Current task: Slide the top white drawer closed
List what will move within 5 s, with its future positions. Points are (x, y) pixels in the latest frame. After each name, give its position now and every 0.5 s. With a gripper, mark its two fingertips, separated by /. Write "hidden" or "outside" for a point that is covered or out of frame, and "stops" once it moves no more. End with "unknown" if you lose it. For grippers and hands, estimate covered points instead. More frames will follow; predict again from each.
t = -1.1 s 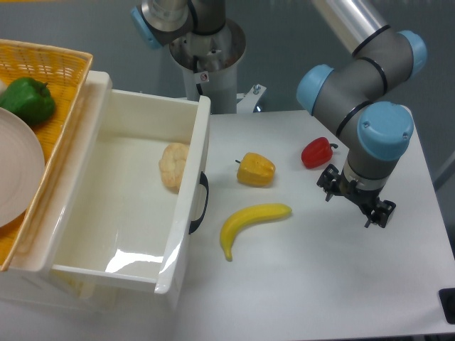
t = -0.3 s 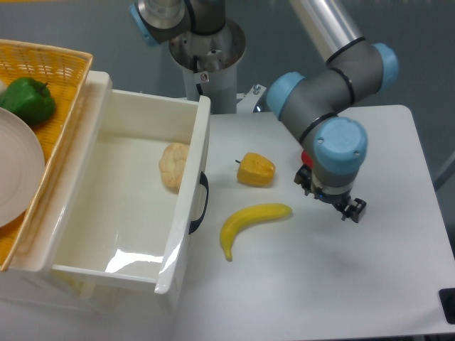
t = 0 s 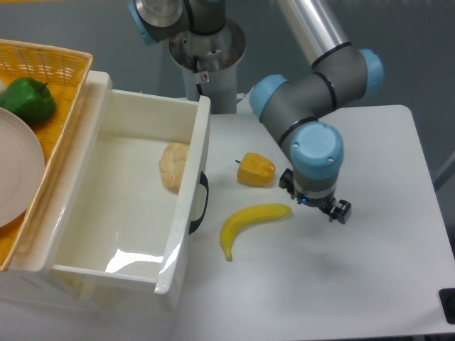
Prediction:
top white drawer: (132, 190) (132, 190) (132, 190) (132, 190) (132, 190) (130, 190) (116, 186) (96, 182) (75, 179) (54, 177) (43, 176)
round bread roll: (178, 167) (178, 167) (178, 167) (178, 167) (178, 167) (177, 166) (166, 162) (148, 159) hidden hidden hidden
gripper: (331, 217)/(295, 197) (291, 223)/(272, 216) (254, 219)/(252, 219) (229, 205)/(227, 205) (218, 209)/(217, 208) (209, 207)/(208, 207) (195, 203)/(194, 203) (175, 200)/(174, 199) (155, 198)/(154, 198) (132, 196)/(131, 195) (120, 194)/(119, 193)

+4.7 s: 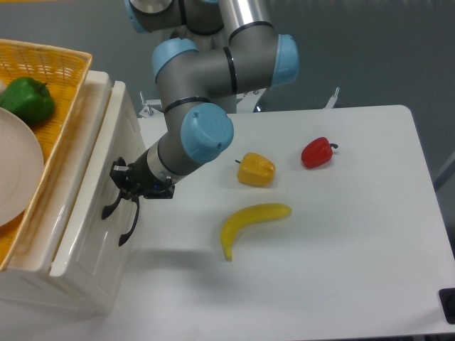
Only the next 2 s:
gripper: (126, 195)/(125, 195) (120, 194)/(119, 194) (132, 198)/(117, 192) (219, 210)/(174, 199) (311, 194)/(264, 190)

